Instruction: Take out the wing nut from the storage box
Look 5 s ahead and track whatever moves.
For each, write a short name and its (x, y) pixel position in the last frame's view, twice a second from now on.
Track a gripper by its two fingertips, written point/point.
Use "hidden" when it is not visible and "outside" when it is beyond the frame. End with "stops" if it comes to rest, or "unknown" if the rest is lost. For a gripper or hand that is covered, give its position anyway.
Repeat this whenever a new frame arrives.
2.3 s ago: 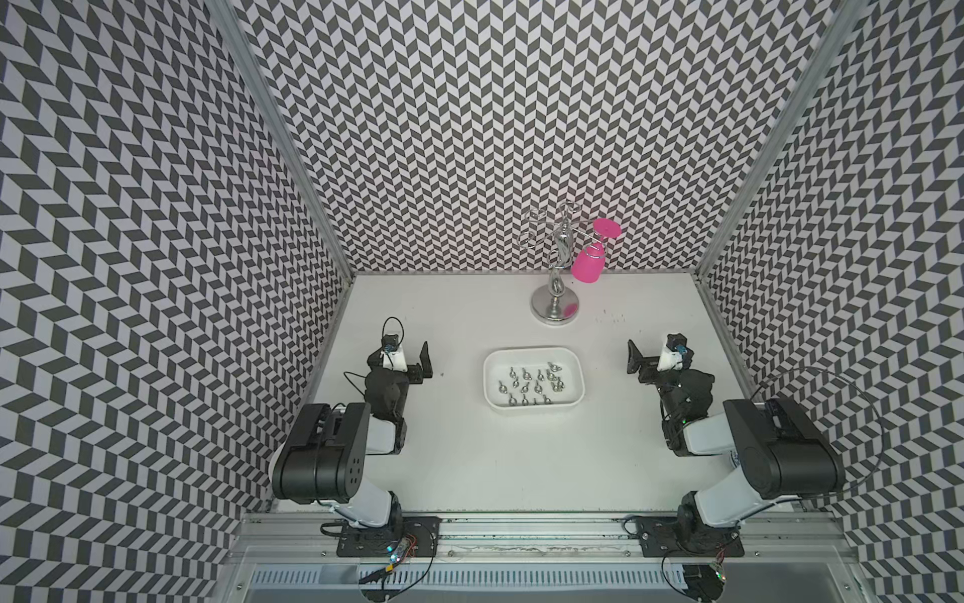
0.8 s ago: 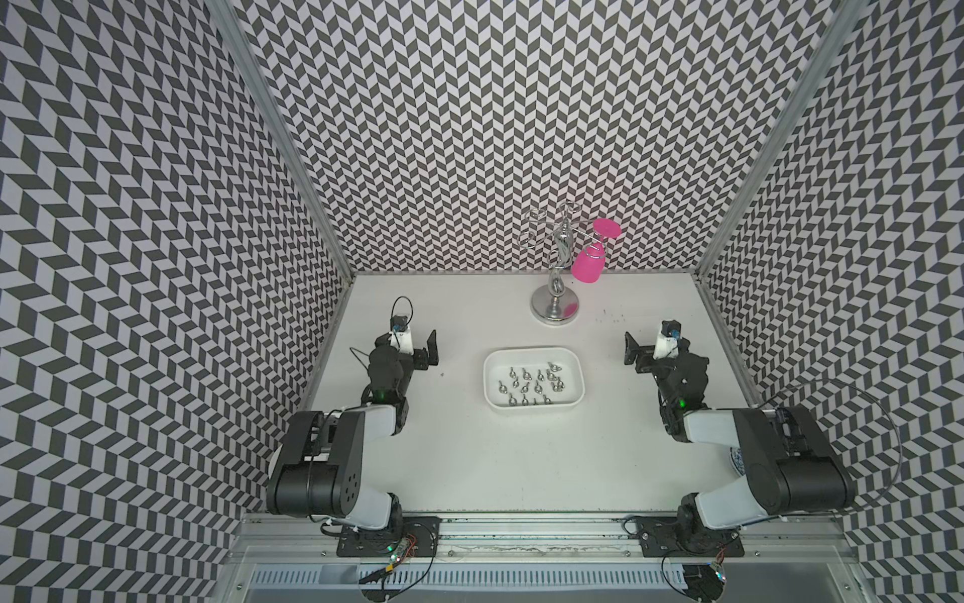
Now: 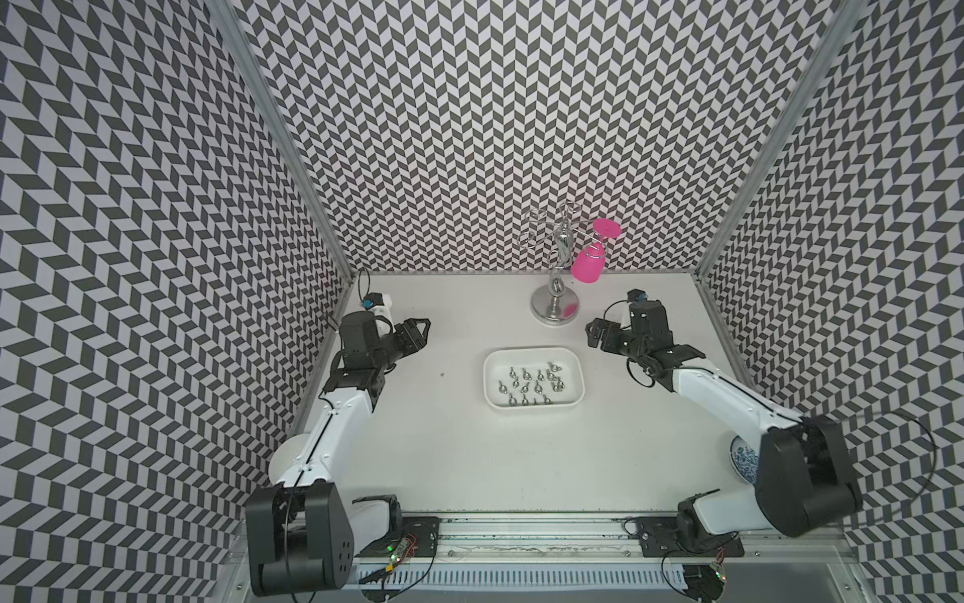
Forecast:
robot's left gripper: (413, 329)/(429, 322) (433, 335)/(433, 335) (448, 353)/(458, 348) (451, 356)/(462, 351) (452, 357)/(463, 352) (452, 357)/(463, 352) (452, 357)/(463, 352) (453, 359)/(464, 354) (458, 363)/(468, 359) (500, 369)/(511, 367) (507, 371)/(518, 369)
robot's right gripper: (590, 327)/(622, 335) (590, 351)/(592, 351) (523, 383)/(534, 379) (519, 375)/(530, 370) (522, 373)/(533, 369) (521, 374)/(530, 371) (523, 371)/(525, 370) (523, 371)/(524, 370) (530, 360)/(532, 359) (606, 348)/(608, 348) (609, 367)/(611, 367)

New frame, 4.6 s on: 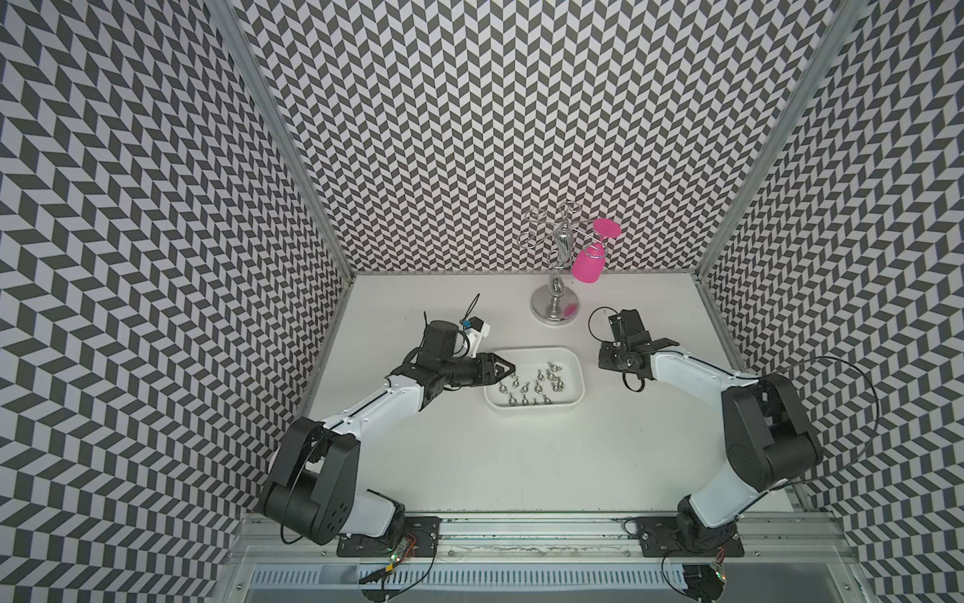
robot's left gripper: (504, 370)/(515, 368) (507, 371)/(518, 370) (506, 372)/(517, 370) (472, 355)/(484, 351) (454, 369)/(465, 362) (455, 372)/(466, 365) (455, 371)/(466, 364) (456, 373)/(466, 366) (456, 373)/(466, 366) (508, 367)/(519, 364) (553, 385)/(565, 385)
robot's right gripper: (610, 358)/(611, 358) (609, 367)/(611, 367) (603, 367)/(612, 369) (540, 356)/(552, 354) (510, 377)/(522, 374) (506, 370)/(518, 366) (509, 371)/(516, 369) (510, 368)/(513, 367) (508, 360)/(509, 360) (581, 337)/(583, 337) (627, 359)/(629, 359)

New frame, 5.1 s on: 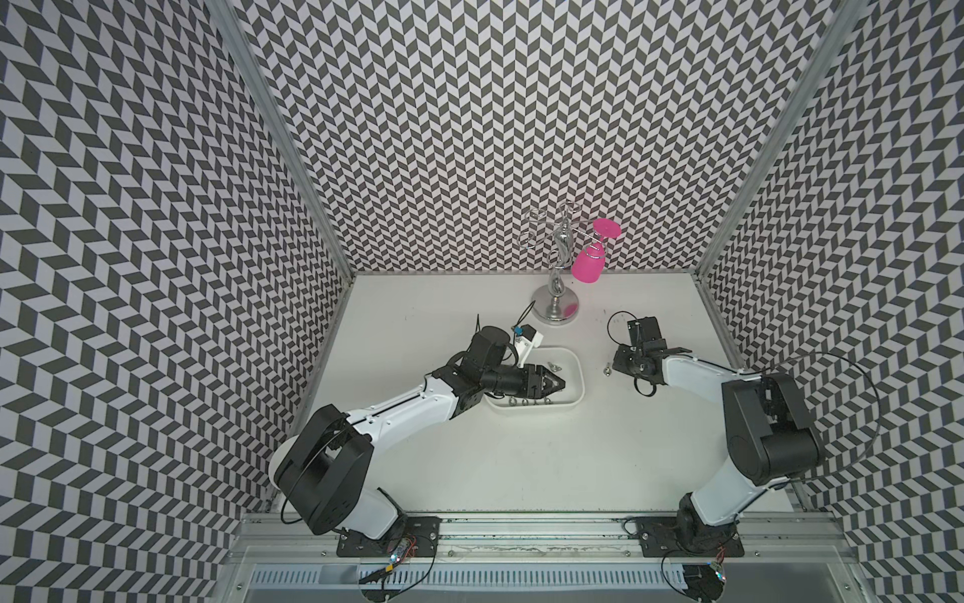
robot's left gripper: (553, 384)/(565, 385) (552, 384)/(564, 384) (546, 383)/(558, 385) (494, 357)/(507, 356) (454, 369)/(465, 362) (455, 375)/(466, 369) stops
robot's right gripper: (625, 362)/(627, 362) (622, 369)/(624, 370) (616, 367)/(624, 369) (580, 347)/(594, 348) (515, 371)/(527, 367) (511, 377)/(524, 374) (509, 383)/(520, 380) (508, 378)/(516, 376) (506, 374)/(516, 371) (501, 377)/(512, 373) (494, 383)/(503, 379)

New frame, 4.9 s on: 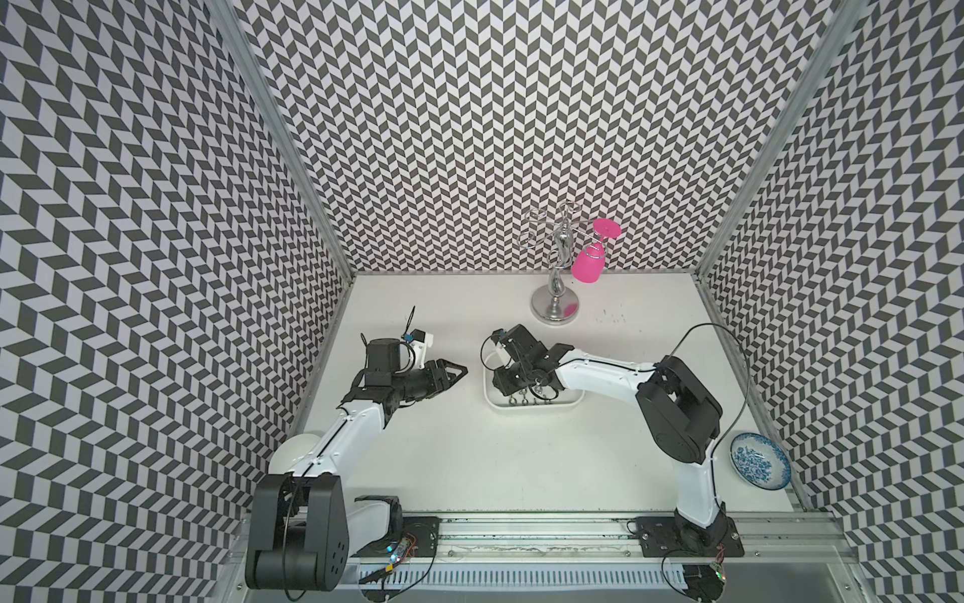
robot's left gripper: (456, 376)/(466, 370) (456, 377)/(466, 371) (456, 377)/(466, 371) (458, 378)/(468, 371) (508, 375)/(520, 373) (567, 385)/(578, 386) (568, 385)/(579, 386) (565, 386)/(577, 386) (544, 371)/(556, 371) (453, 367)/(464, 361) (455, 372)/(466, 366)
robot's right gripper: (494, 383)/(504, 379) (494, 386)/(502, 382) (497, 383)/(499, 382) (497, 365)/(499, 364) (585, 337)/(587, 338) (634, 357)/(636, 358) (637, 367)/(639, 368) (634, 368)/(640, 370) (618, 349)/(629, 353) (511, 371)/(523, 368) (506, 377)/(518, 374)

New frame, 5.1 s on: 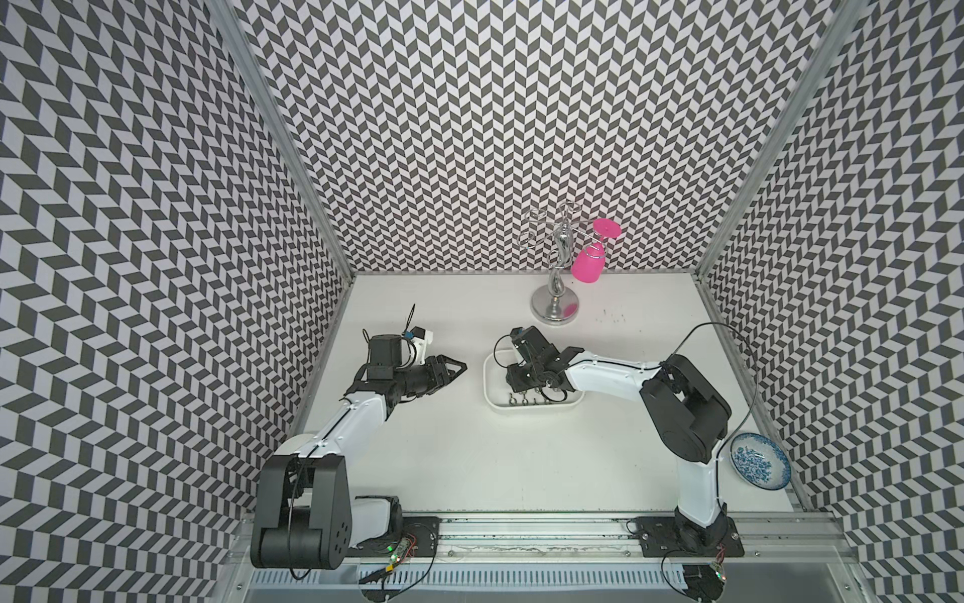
robot's left gripper: (455, 373)/(466, 367) (456, 374)/(466, 367) (456, 374)/(466, 368) (459, 373)/(469, 367) (526, 369)/(537, 367) (549, 377)/(560, 376) (549, 376)/(560, 375) (543, 373)/(554, 372) (480, 360)/(491, 355) (463, 368)/(473, 363) (464, 371)/(474, 365)
robot's right gripper: (507, 379)/(519, 376) (508, 380)/(516, 378) (511, 378)/(513, 377) (518, 350)/(520, 350) (641, 348)/(643, 349) (650, 368)/(652, 369) (650, 371)/(652, 372) (646, 367)/(655, 372) (572, 349)/(583, 350) (534, 359)/(544, 357) (529, 369)/(540, 366)

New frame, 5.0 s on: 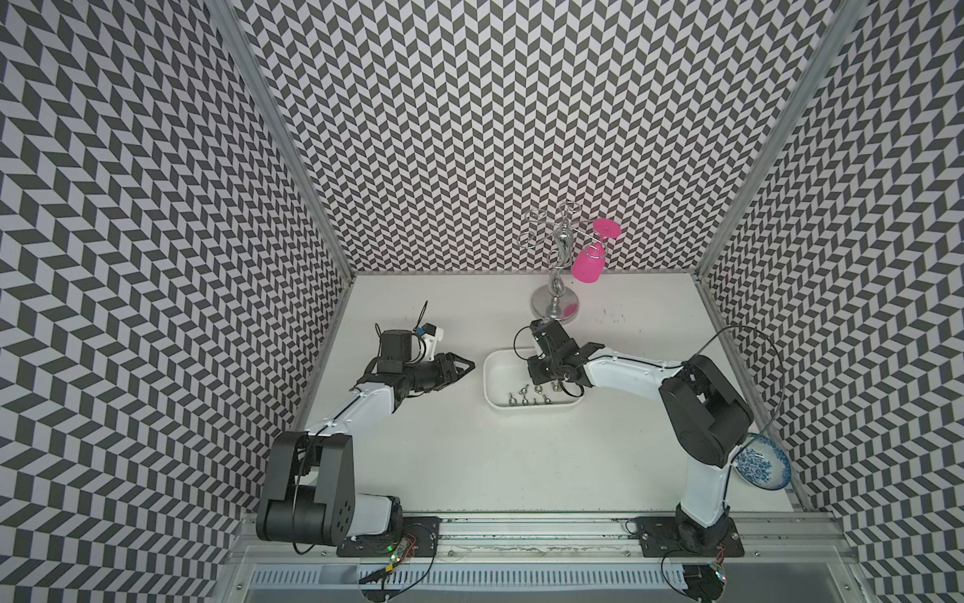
robot's left gripper: (464, 371)/(474, 365) (464, 371)/(474, 366) (464, 371)/(474, 366) (464, 371)/(474, 366) (464, 368)/(474, 363) (489, 371)/(500, 367) (518, 374)/(529, 372) (526, 376)/(538, 374) stops
robot's right gripper: (529, 369)/(540, 366) (530, 374)/(541, 370) (532, 372)/(537, 371) (534, 371)/(535, 371) (533, 365)/(534, 365) (543, 344)/(544, 344) (599, 339)/(601, 339) (594, 358)/(596, 358) stops

